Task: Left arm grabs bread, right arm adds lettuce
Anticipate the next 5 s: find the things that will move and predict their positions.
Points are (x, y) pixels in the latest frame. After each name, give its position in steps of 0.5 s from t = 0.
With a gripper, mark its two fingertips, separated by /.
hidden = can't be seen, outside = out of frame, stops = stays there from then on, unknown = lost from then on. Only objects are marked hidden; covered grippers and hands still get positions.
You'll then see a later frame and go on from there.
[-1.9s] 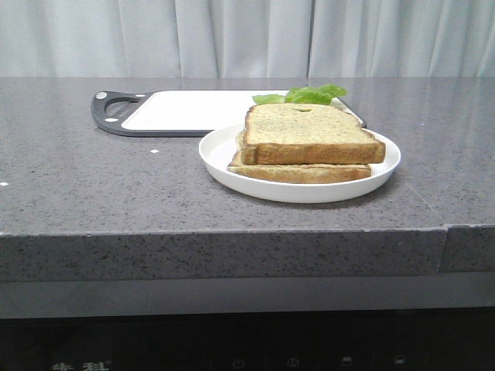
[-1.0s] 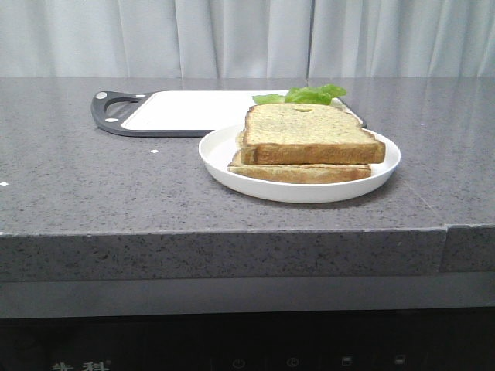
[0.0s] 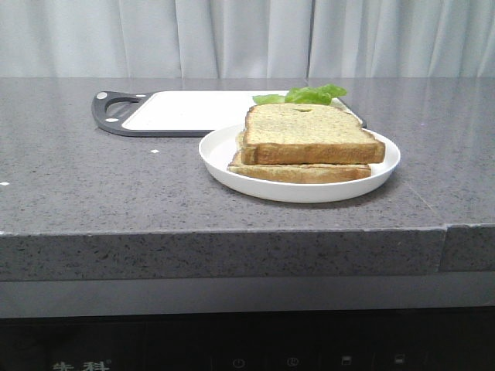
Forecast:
slice of toasted bread: (311, 134) (311, 134) (311, 134) (311, 134) (311, 134) (312, 134) (314, 134) (315, 134) (307, 133) (272, 103) (175, 21)
left gripper: outside outside outside (204, 102)/(285, 92) (243, 126)/(307, 123) (248, 129)/(296, 125) (253, 131)/(285, 127) (257, 134)/(274, 128) (254, 125)/(267, 122) (241, 63)/(255, 56) outside

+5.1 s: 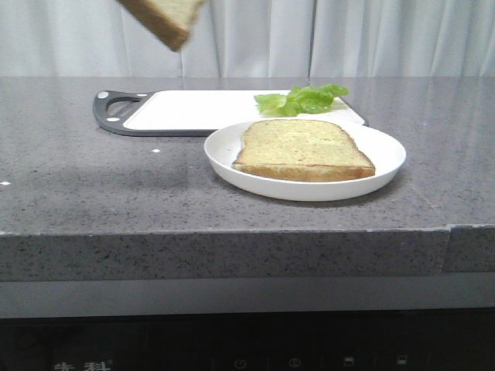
slice of toasted bread: (155, 5) (48, 10) (5, 13) (5, 15) (6, 15) (6, 15) (6, 16) (6, 17) (6, 18) (120, 11) (273, 0)
green lettuce leaf: (301, 100) (301, 100) (301, 100) (302, 96) (306, 84) (309, 71) (312, 101) (311, 121) (311, 129) stops
right gripper: outside (373, 41)/(415, 25) (343, 69)/(380, 53) (315, 91)/(344, 79) (325, 73)/(347, 69) (335, 55)/(350, 58) (343, 80)/(354, 88) (338, 95)/(355, 100) (331, 98)/(360, 89) outside outside

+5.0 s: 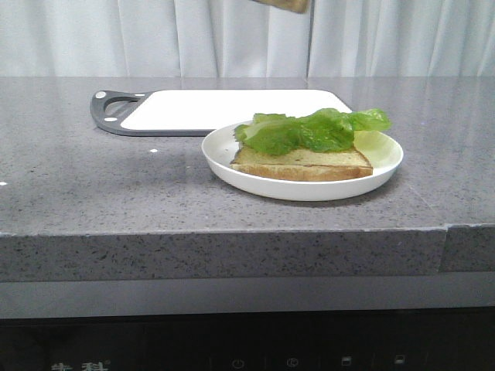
slice of toasted bread: (278, 0) (292, 46) (305, 93) (311, 112) stops

